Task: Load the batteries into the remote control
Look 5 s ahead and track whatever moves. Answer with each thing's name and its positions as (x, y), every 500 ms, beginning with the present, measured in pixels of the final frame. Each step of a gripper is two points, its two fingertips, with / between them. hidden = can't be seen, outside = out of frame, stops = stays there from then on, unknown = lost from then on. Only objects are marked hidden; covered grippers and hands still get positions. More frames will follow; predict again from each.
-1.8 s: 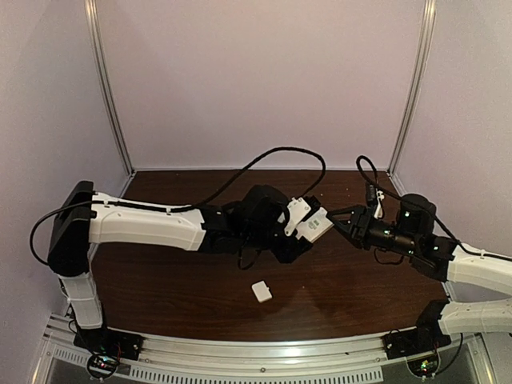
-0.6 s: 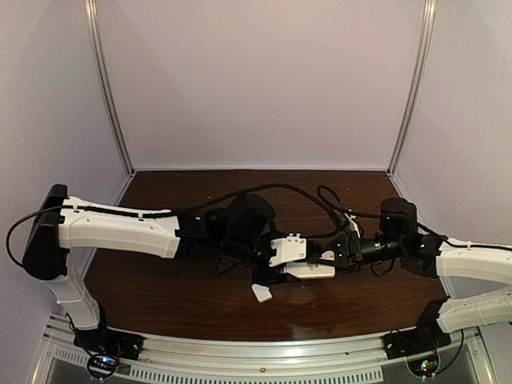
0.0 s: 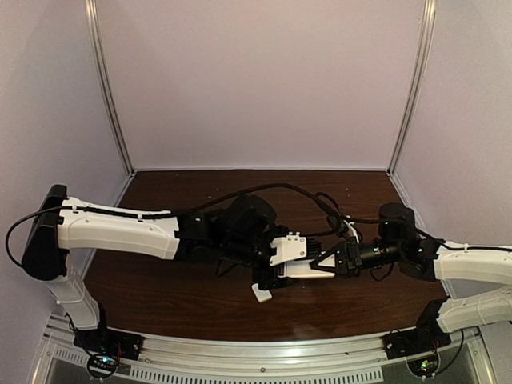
white remote control: (306, 267) (318, 254) (324, 257) (325, 263) (324, 267) (321, 266) (314, 270) (313, 270) (312, 271) (311, 273) (311, 276)
white battery cover: (262, 291) (262, 291) (262, 291) (262, 291) (265, 290) (267, 277) (279, 271) (282, 274) (286, 274) (286, 276) (285, 279)
robot's left gripper: (296, 248)/(297, 282) (249, 264)/(262, 297) (247, 283)/(260, 308) (253, 283)/(263, 302) (259, 285)/(267, 301) (264, 267)/(267, 289) (278, 258)/(278, 282) (282, 261)/(281, 285) (284, 261)/(284, 285) (284, 262)/(284, 285) (283, 266)/(283, 289)
robot's right gripper: (311, 266)/(312, 268) (327, 255)/(327, 257) (332, 258)/(332, 259) (332, 262)/(333, 263) (333, 267)/(333, 268) (330, 266)/(330, 268) (323, 271)/(323, 273) (321, 269)/(321, 271) (321, 270)/(321, 272) (320, 272)/(319, 275) (319, 276)/(319, 278)

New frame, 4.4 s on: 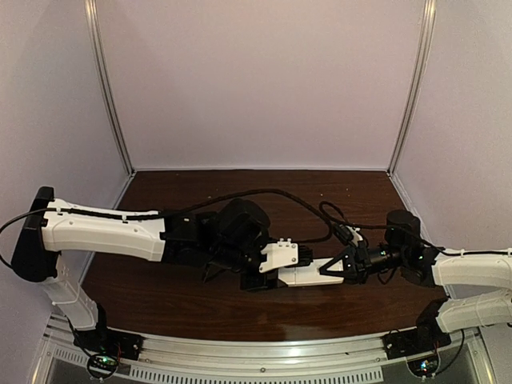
white remote control: (311, 272) (311, 276) (310, 276) (309, 272) (308, 268) (307, 267) (306, 270) (307, 273) (305, 264) (301, 260) (300, 257)
white battery cover: (286, 275) (286, 278) (285, 279) (277, 277) (276, 271) (283, 269) (284, 272) (285, 275) (280, 262) (276, 260) (275, 256)
robot's left gripper: (284, 262)/(285, 285) (283, 266)/(283, 289) (284, 267)/(284, 290) (280, 270)/(280, 298) (277, 264)/(279, 291) (280, 261)/(283, 288) (283, 264)/(286, 294) (285, 267)/(288, 298) (285, 241)/(291, 279) (240, 211)/(263, 243) (229, 220)/(257, 244)
robot's right gripper: (320, 272)/(320, 274) (319, 276)/(319, 278) (318, 275)/(318, 278) (318, 271)/(317, 273) (317, 268)/(316, 270) (315, 267)/(315, 269) (315, 268)/(314, 271) (316, 272)/(315, 275) (314, 265)/(313, 267) (312, 261)/(311, 264) (310, 258)/(310, 261)

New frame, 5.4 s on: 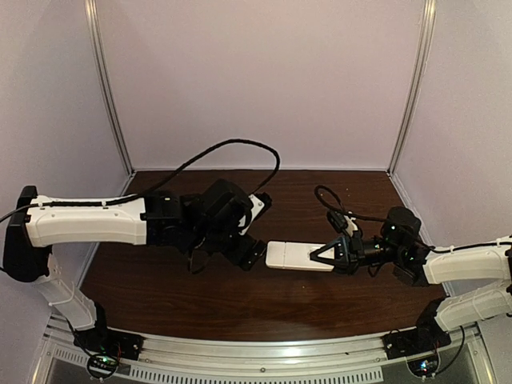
white remote control: (300, 256) (300, 257) (299, 263) (300, 263) (300, 263) (300, 263) (300, 266) (289, 259) (278, 257) (274, 268) (270, 275)
robot's left gripper: (239, 230)/(264, 252) (241, 238)/(264, 260) (243, 243)/(263, 269) (238, 226)/(258, 261) (282, 257)/(283, 286) (294, 260)/(293, 274) (294, 264)/(293, 268) (284, 268)/(285, 273) (263, 259)/(266, 260) (268, 273)/(270, 272) (266, 278)/(269, 277)
robot's right gripper: (311, 257)/(310, 260) (310, 256)/(310, 259) (308, 263)/(307, 266) (311, 263)/(310, 266) (310, 261)/(309, 264) (309, 263)/(309, 266) (310, 255)/(309, 270) (332, 210)/(332, 227) (335, 221)/(339, 236) (336, 227)/(340, 241) (336, 231)/(340, 244)

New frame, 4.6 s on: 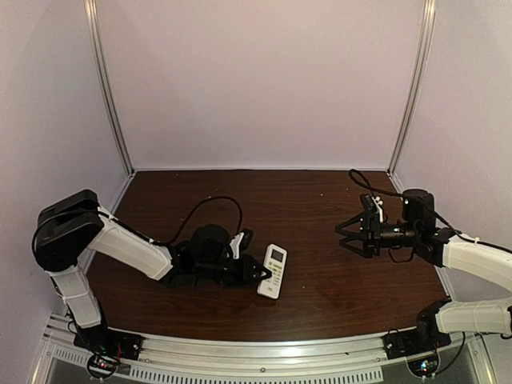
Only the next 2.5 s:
white remote control: (273, 271) (270, 277) (266, 280) stops
robot's left gripper: (267, 275)/(270, 274) (265, 281)/(268, 280) (257, 284)/(270, 278) (236, 254)/(261, 251) (167, 184)/(191, 179) (149, 222)/(174, 219)
robot's right gripper: (336, 229)/(340, 242) (336, 231)/(340, 244) (336, 232)/(340, 245) (335, 231)/(341, 245) (339, 176)/(347, 190) (342, 213)/(357, 223)

